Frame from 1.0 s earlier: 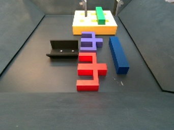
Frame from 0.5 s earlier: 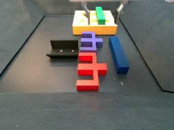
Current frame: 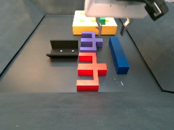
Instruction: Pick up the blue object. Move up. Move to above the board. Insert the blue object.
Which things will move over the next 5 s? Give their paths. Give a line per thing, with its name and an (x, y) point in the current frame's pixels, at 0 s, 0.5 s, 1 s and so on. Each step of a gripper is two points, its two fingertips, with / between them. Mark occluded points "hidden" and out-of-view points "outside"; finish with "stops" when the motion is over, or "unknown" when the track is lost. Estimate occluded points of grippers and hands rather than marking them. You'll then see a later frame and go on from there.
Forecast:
long blue block: (119, 55) (119, 55) (119, 55) (119, 55) (119, 55) (120, 55) (122, 55) (122, 55) (123, 54) (125, 46) hidden
gripper: (99, 34)/(120, 34) (101, 40)/(121, 41) (102, 43)/(121, 43) (107, 47)/(126, 47) (109, 51)/(128, 51) (110, 52)/(129, 51) (116, 52)/(124, 51) (116, 51)/(124, 51) (116, 51)/(124, 51) (117, 43)/(127, 42) (126, 11)/(137, 11)

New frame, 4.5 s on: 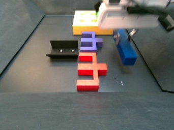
long blue block: (125, 46) hidden hidden hidden hidden hidden hidden (92, 0) (90, 3) (89, 8) (88, 12)
gripper: (117, 43)/(127, 42) (126, 11)/(137, 11) outside outside outside outside outside outside outside (84, 5)/(91, 5) (84, 11)/(91, 11)

